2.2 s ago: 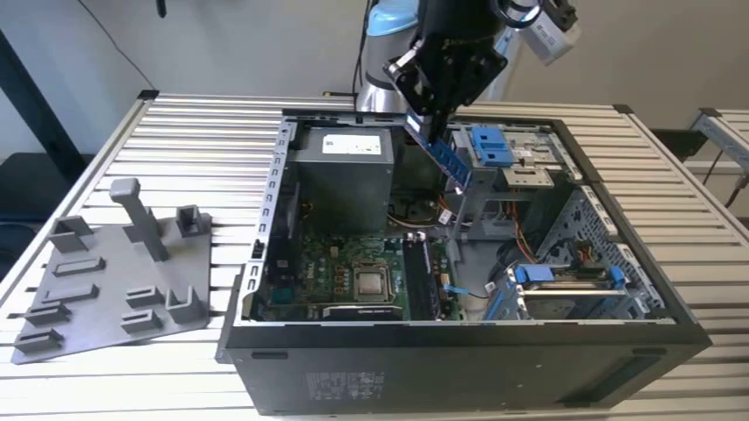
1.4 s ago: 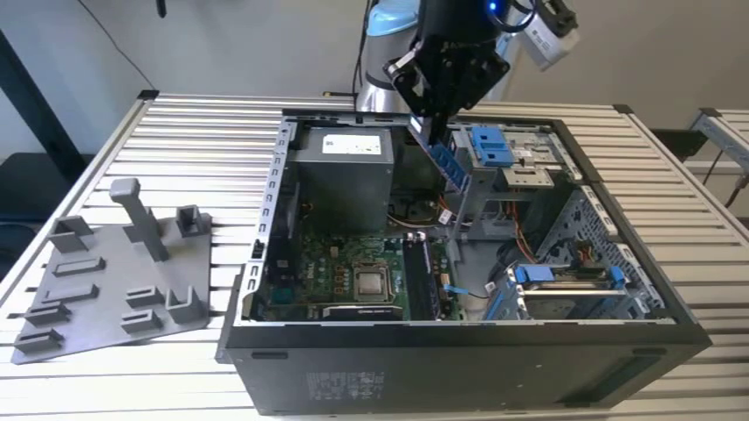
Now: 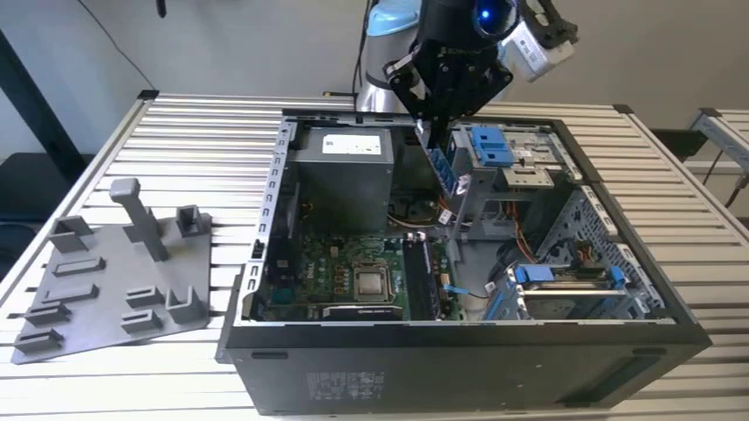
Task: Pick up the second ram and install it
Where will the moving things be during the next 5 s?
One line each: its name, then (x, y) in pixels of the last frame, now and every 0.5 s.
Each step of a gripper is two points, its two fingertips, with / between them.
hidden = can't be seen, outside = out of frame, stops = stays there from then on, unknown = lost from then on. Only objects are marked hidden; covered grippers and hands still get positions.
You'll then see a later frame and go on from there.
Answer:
RAM stick: (437, 151) (437, 152) (437, 154) (437, 156) (437, 156) (437, 156) (437, 157) (438, 161) stops

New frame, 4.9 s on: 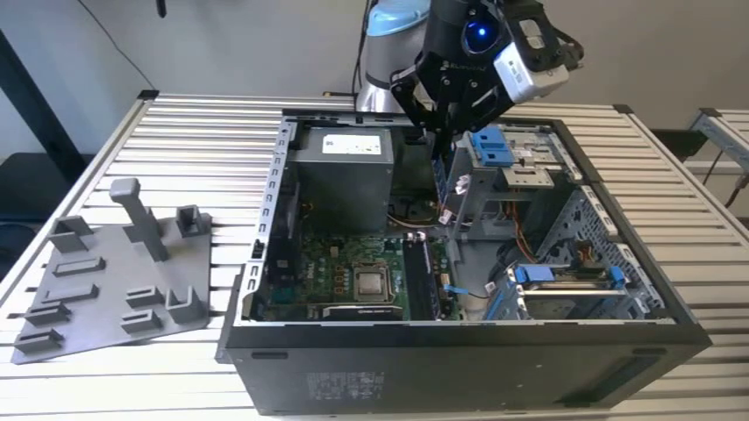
RAM stick: (438, 166) (438, 169) (438, 172) (437, 176) (437, 180) (436, 183) (436, 187) (435, 190) (435, 192) (434, 194) (434, 198)
gripper: (439, 154)/(435, 154) (439, 154)/(435, 154) (438, 157)/(435, 157) (437, 162)/(434, 162) (436, 167)/(433, 167) (436, 170)/(433, 170) (436, 171)/(432, 171) (436, 172)/(432, 172) (435, 174)/(432, 173) (435, 176)/(431, 176) (435, 180)/(431, 180)

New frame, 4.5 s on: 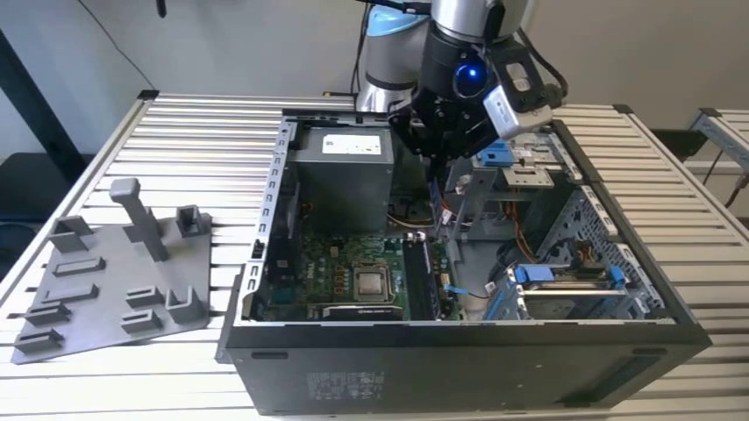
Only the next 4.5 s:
RAM stick: (434, 194) (434, 198) (434, 202) (434, 207) (433, 214) (432, 220) (431, 225) (430, 230) (429, 235) (427, 240)
gripper: (435, 176)/(431, 176) (435, 180)/(431, 180) (434, 183)/(431, 183) (433, 188)/(430, 188) (433, 195)/(429, 195) (432, 201)/(429, 201) (431, 207)/(428, 207) (431, 212)/(427, 211) (430, 216)/(426, 216) (428, 221)/(425, 221)

